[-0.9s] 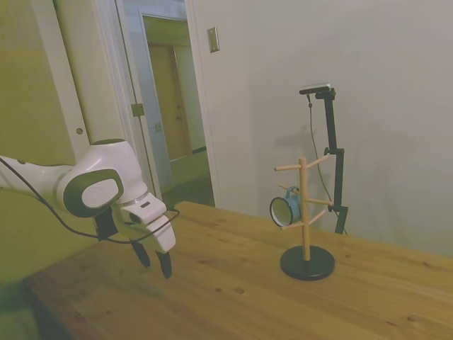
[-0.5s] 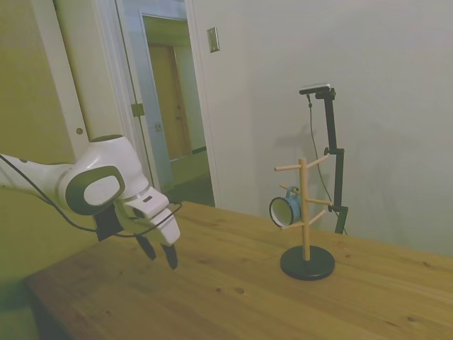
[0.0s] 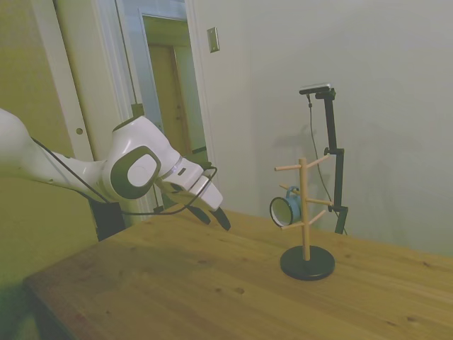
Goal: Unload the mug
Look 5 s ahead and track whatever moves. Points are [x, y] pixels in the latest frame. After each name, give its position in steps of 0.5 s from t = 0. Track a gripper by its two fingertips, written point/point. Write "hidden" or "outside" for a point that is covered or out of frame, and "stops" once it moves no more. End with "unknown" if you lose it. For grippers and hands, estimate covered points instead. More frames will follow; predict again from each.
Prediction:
blue enamel mug: [287, 210] [287, 210] [287, 210] [287, 210] [287, 210] [288, 210] [288, 208] [285, 206] [258, 208] [232, 209] [212, 217]
gripper: [228, 226]/[210, 221] [258, 211]/[242, 207] [279, 207]/[264, 202] [289, 206]/[274, 200] [295, 211]/[279, 204] [292, 209]/[281, 204] [285, 206]/[280, 204] [279, 203]/[279, 203] [271, 193]/[271, 193] [242, 192]/[242, 192] [198, 216]/[198, 216]

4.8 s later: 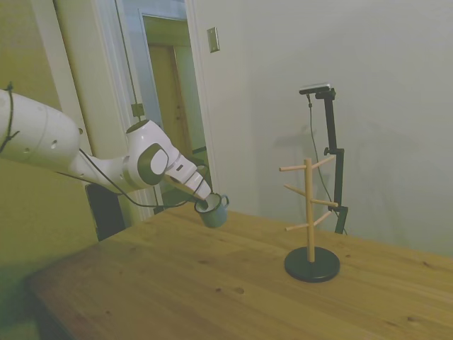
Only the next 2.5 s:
blue enamel mug: [213, 210] [210, 233] [207, 255] [207, 265] stops
gripper: [207, 206]/[207, 206] [189, 238]/[189, 238] [195, 253]/[195, 253] [202, 260]/[202, 260] [203, 261]/[203, 261] [206, 252]/[201, 249]

